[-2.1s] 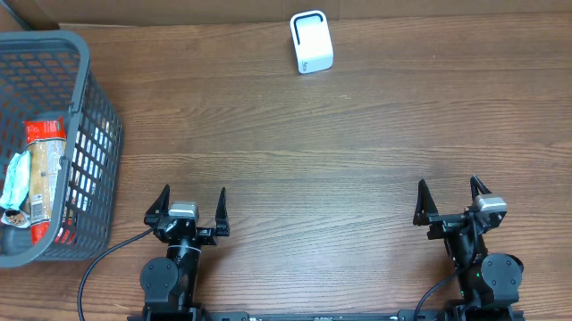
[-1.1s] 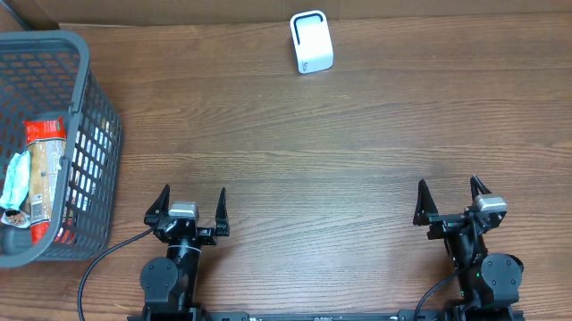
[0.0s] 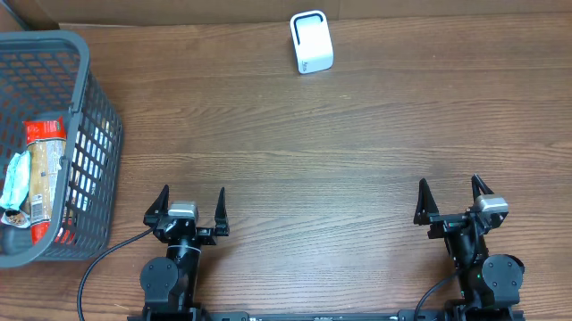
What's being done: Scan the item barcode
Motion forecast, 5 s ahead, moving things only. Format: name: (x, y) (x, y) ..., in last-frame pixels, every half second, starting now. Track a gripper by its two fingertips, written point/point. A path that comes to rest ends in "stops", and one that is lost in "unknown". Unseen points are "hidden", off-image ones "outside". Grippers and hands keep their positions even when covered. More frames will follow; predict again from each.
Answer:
robot's left gripper: (173, 187)/(220, 190) (172, 187)/(220, 190) (170, 192)/(218, 194) (158, 189)/(210, 191) (144, 165)/(200, 167) (135, 132)/(196, 137) (121, 116)/(184, 117) outside/(58, 116) outside/(19, 114) outside/(20, 125) outside/(43, 155)
robot's right gripper: (423, 180)/(472, 176) (423, 180)/(472, 176) (417, 185)/(464, 178) (424, 184)/(475, 175) (426, 180)/(478, 171) (417, 180)/(466, 169) (406, 143)/(453, 129) (394, 132)/(437, 122) (388, 137)/(428, 130) stops

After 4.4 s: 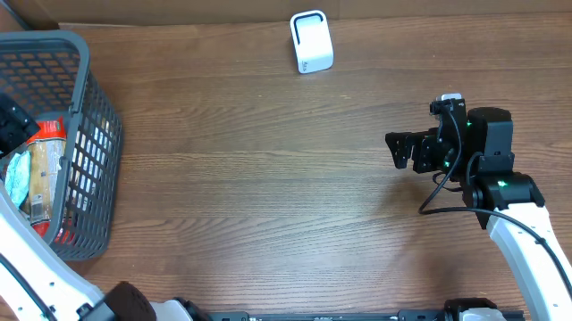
orange-ended spaghetti pack: (48, 180) (48, 180) (48, 180) (47, 181) (45, 182) (42, 182) (40, 183) (34, 159) (16, 125) (34, 142) (52, 160)
beige and brown snack pouch: (40, 185) (40, 185) (40, 185) (40, 185) (40, 185) (40, 185) (40, 185) (47, 156) (32, 111) (47, 134) (61, 156)
teal wipes packet: (16, 180) hidden hidden hidden hidden hidden hidden hidden (32, 185) hidden hidden
robot's left gripper: outside/(22, 117) outside/(35, 151) (29, 188)/(74, 169) (40, 193)/(74, 179) (37, 202)/(70, 184) (35, 205)/(67, 187) (47, 197)/(48, 196) (39, 160)/(40, 159) (17, 123)/(17, 123) (35, 143)/(35, 143) (56, 174)/(67, 166)

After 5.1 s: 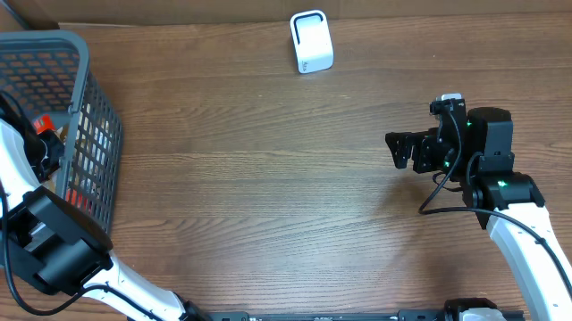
orange-ended spaghetti pack: (55, 163) (49, 173) (45, 178) (47, 179) (48, 179) (45, 178) (4, 129) (64, 76) (227, 96) (271, 148) (275, 154)
beige and brown snack pouch: (64, 160) (64, 169) (64, 174) (64, 174) (64, 174) (64, 174) (61, 180) stops
robot's left gripper: (53, 174)/(67, 164) (53, 185)/(76, 168) (28, 184)/(65, 162) (37, 187)/(76, 170) (56, 183)/(66, 179) (55, 178)/(58, 177) outside (63, 79)/(63, 79) (230, 101)/(230, 101) (271, 144)/(273, 144) (254, 144)/(287, 136)

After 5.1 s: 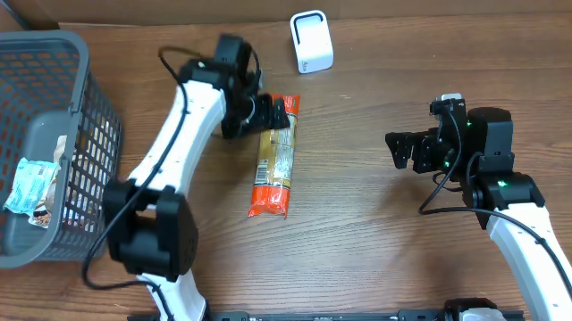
beige and brown snack pouch: (61, 180) (61, 180) (61, 179) (62, 179) (63, 178) (63, 178) (64, 174) (66, 168) (67, 161) (68, 156) (69, 157)
robot's left gripper: (251, 129)/(286, 122) (74, 109)/(122, 78) outside/(31, 135) (53, 176)/(91, 154) (67, 175)/(104, 161) (74, 178)/(105, 167) (87, 178)/(88, 178) (54, 155)/(54, 155) (42, 148)/(42, 148) (41, 167)/(67, 146) (49, 202)/(71, 170)

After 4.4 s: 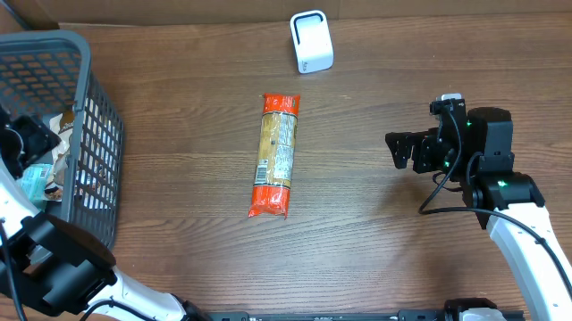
beige and brown snack pouch: (68, 156) (69, 157) (69, 157) (70, 158) (71, 154) (71, 150) (76, 129) (58, 115) (62, 139) (71, 158) (71, 158)
robot's left gripper: (33, 160)/(59, 139) (47, 193)/(69, 165) (74, 212)/(88, 173) (70, 201)/(84, 163) (68, 188)/(83, 153) (78, 176)/(82, 169) (88, 164)/(90, 159) (53, 130)/(53, 130) (11, 107)/(11, 107) (26, 177)/(43, 141) (84, 212)/(93, 174)

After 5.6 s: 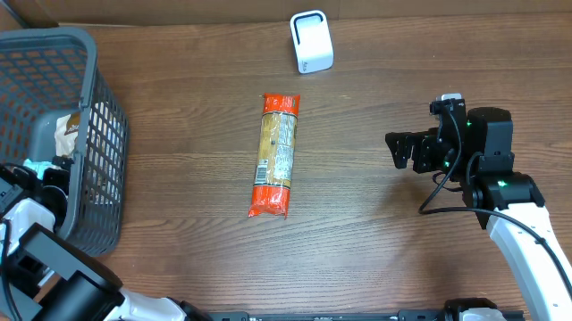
beige and brown snack pouch: (71, 158) (72, 152) (75, 146) (73, 136) (48, 96) (66, 77) (158, 85) (283, 135) (319, 164) (324, 165) (326, 166)
teal wipes packet: (37, 186) (38, 186) (40, 186) (49, 192) (61, 218) stops
grey plastic basket: (56, 144) (56, 144) (58, 144) (64, 152) (68, 184) stops
robot's left gripper: (76, 197)/(84, 161) (76, 179)/(85, 152) (87, 161)/(87, 161) (74, 146)/(74, 146) (30, 127)/(30, 127) (31, 124)/(31, 124) (150, 119)/(150, 119) (266, 141)/(266, 141) (266, 159)/(303, 153) (201, 178)/(244, 172) (146, 164)/(192, 162)

